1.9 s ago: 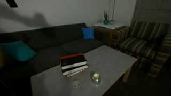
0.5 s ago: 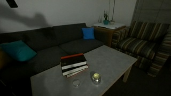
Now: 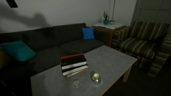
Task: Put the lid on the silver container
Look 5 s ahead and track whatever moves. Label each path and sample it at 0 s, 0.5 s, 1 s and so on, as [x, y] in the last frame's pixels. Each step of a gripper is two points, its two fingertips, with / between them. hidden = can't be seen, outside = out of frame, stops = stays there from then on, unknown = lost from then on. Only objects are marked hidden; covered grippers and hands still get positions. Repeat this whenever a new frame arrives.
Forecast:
gripper: outside/[16, 6] outside/[16, 6] outside/[19, 8] [48, 27]/[33, 28] [50, 28]/[35, 29] [50, 28]/[35, 30] [54, 34]/[40, 37] [64, 47]/[50, 48] [66, 49]/[52, 50] [69, 51]/[55, 52] [76, 67]/[64, 66]

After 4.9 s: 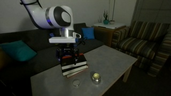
gripper: [75, 64]/[63, 64] [77, 74]/[65, 72] [77, 73]/[65, 71] [74, 78]/[64, 74] [72, 85]/[64, 80] [73, 86]/[66, 80] [75, 88]/[68, 81] [77, 85]/[72, 78] [78, 86]/[73, 79] [78, 86]/[74, 80] [77, 83]/[74, 78]

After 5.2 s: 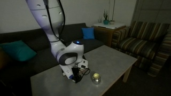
clear round lid: [75, 79] [80, 77] [82, 76] [87, 76] [94, 74] [96, 70] [95, 74] [95, 75] [95, 75] [95, 74] [97, 73]
gripper: [77, 82]/[73, 77] [83, 79]/[78, 74] [84, 79]/[79, 73] [89, 80]/[83, 75] [100, 77]/[92, 74] [99, 71]/[92, 70] [98, 76]/[91, 74] [99, 78]/[92, 75] [98, 78]/[92, 74] [98, 77]/[92, 73] [100, 76]/[94, 72]

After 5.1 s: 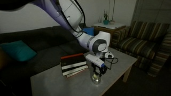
clear round lid: [98, 73] [97, 73] [96, 74] [94, 75] [94, 75] [98, 72] [101, 67] [100, 68] [98, 69] [95, 74] [95, 76]
gripper: [101, 76]/[95, 72] [101, 77]/[95, 73] [99, 77]/[93, 73] [97, 79]/[91, 75] [97, 79]/[91, 75] [102, 74]/[95, 72] [105, 69]/[98, 67] [102, 71]/[96, 68] [100, 72]/[94, 69] [98, 78]/[92, 73] [98, 79]/[93, 74]

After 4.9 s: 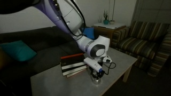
clear round lid: [95, 76] [97, 75] [97, 74] [95, 74] [94, 74] [96, 69] [96, 71] [95, 74] [92, 73] [92, 78] [95, 78]
gripper: [97, 79]/[92, 75] [100, 78]/[94, 73] [100, 77]/[94, 73] [99, 77]/[93, 73] [96, 78]/[90, 74] [99, 72]/[94, 68] [99, 73]/[94, 69] [98, 76]/[93, 73] [94, 75]/[88, 71] [94, 81]/[88, 77] [96, 81]/[91, 77]

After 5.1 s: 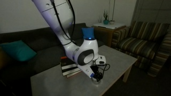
clear round lid: [96, 78] [97, 75] [96, 75] [96, 75] [95, 76] [94, 77] [94, 78] [93, 78] [92, 79] stops
silver container: [96, 78] [96, 78] [96, 78] [96, 79] [95, 80] [95, 81] [94, 81] [93, 82] stops
gripper: [98, 81]/[93, 76] [101, 78]/[95, 74] [100, 78]/[94, 74] [99, 78]/[94, 74] [98, 79]/[93, 75] [97, 80]/[92, 76] [97, 81]/[91, 76] [96, 82]/[90, 77] [95, 83]/[89, 78] [95, 84]/[88, 78] [95, 85]/[87, 78]

